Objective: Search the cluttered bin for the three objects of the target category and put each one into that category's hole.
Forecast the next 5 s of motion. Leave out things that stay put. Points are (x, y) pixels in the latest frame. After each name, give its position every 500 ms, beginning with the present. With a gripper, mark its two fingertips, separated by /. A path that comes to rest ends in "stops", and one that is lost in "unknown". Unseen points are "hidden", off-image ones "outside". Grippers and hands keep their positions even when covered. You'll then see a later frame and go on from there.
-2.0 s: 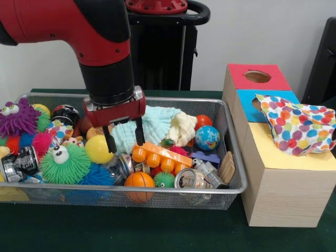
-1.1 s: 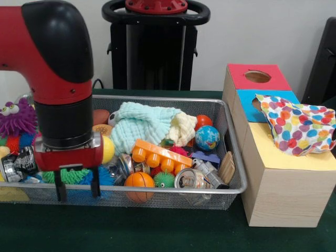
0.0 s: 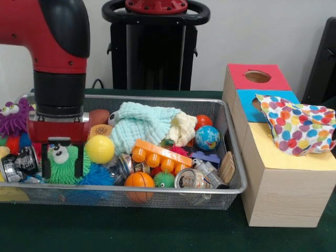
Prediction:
multicolored spiky caterpillar toy: (22, 143) (22, 143) (22, 143) (21, 143) (22, 143) (22, 143) (22, 143) (22, 143) (23, 142) (29, 142) (27, 142)
purple spiky monster toy: (17, 119) (17, 119) (16, 119) (14, 119) (15, 118) (15, 118) (16, 118) (16, 118) (23, 120) (30, 125) (23, 123)
green spiky ball with eyes: (65, 163) (68, 161) (63, 158) (57, 148) (68, 162) (68, 162) (68, 162) (68, 162) (68, 162) (74, 163) (74, 163)
smooth yellow ball: (100, 149) (101, 145) (95, 143) (94, 143) (98, 144) stops
crushed black and silver can: (19, 165) (19, 165) (21, 165) (21, 165) (20, 165) (20, 165) (20, 165) (20, 165) (23, 164) (33, 162) (33, 162)
gripper: (71, 178)/(48, 179) (90, 162)/(68, 163) (73, 155)/(53, 156) (60, 138)/(39, 138) (50, 115)/(30, 113) (50, 106)/(31, 103) (59, 112)/(40, 110) (56, 112)/(38, 110) (55, 130)/(37, 128) (57, 141)/(39, 140) (53, 134)/(34, 132)

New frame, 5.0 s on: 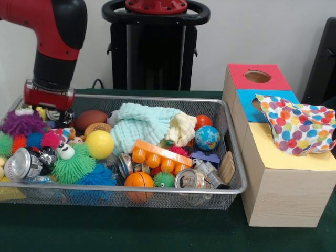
gripper: (52, 133)/(33, 131) (33, 107)/(13, 102) (32, 105)/(11, 99) (38, 115)/(15, 109) (20, 121)/outside outside (3, 121)/outside (39, 113)/(19, 108) (42, 114)/(23, 110) (48, 117)/(30, 113) (83, 118)/(65, 114)

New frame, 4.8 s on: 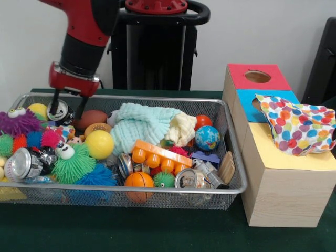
gripper: (80, 117)/(63, 114) (76, 123)/(58, 120) (58, 119)/(40, 115) (86, 125)/(69, 123) (71, 133)/(54, 130) (70, 137)/(53, 134) (73, 127)/(56, 124) (65, 111)/(47, 107) (65, 106)/(46, 102) (67, 109)/(48, 105) (63, 114)/(44, 110)

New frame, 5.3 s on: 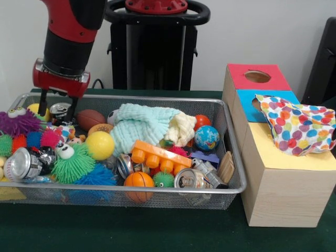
gripper: (62, 119)/(42, 115) (52, 139)/(31, 134) (47, 155)/(27, 151) (45, 158)/(24, 154) (45, 155)/(25, 150) (44, 149)/(23, 144) (36, 149)/(15, 144) (40, 151)/(20, 146) (51, 152)/(30, 147) (45, 149)/(24, 144) (40, 154)/(18, 148)

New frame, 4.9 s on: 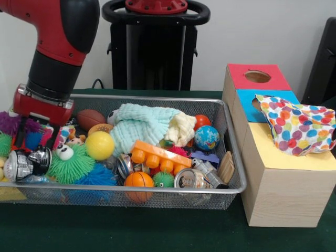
multicolored spiky caterpillar toy: (26, 142) (26, 142) (26, 142) (27, 142) (28, 142) (28, 142) (29, 142) (33, 142) (40, 140) (46, 140) (52, 136)
purple spiky monster toy: (16, 123) (16, 123) (16, 123) (15, 123) (14, 123) (14, 123) (15, 123) (16, 124) (19, 126) (22, 127) (24, 128)
crushed black and silver can: (30, 164) (36, 165) (35, 165) (35, 165) (35, 165) stops
gripper: (40, 152)/(18, 146) (45, 158)/(23, 152) (45, 156)/(23, 151) (40, 153)/(20, 148) (42, 155)/(22, 150) (42, 156)/(22, 151) (44, 156)/(24, 151) (46, 154)/(33, 151) (48, 151)/(48, 151) (52, 150)/(52, 150) (60, 143)/(60, 143)

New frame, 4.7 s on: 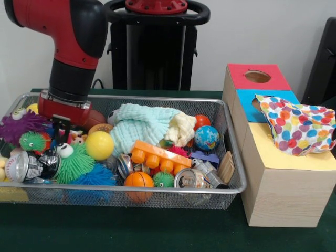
multicolored spiky caterpillar toy: (48, 140) (55, 134) (82, 126) (100, 126) (95, 128) (91, 130) (89, 131) (85, 132) stops
purple spiky monster toy: (23, 127) (25, 128) (34, 129) stops
gripper: (55, 148)/(55, 148) (62, 135)/(62, 135) (86, 119)/(86, 119) (104, 123)/(104, 123) (93, 130)/(93, 130) (88, 132)/(88, 132) (87, 132)/(87, 132) (79, 136)/(79, 136) (81, 136)/(72, 134) (92, 136)/(74, 133) (84, 140)/(66, 137)

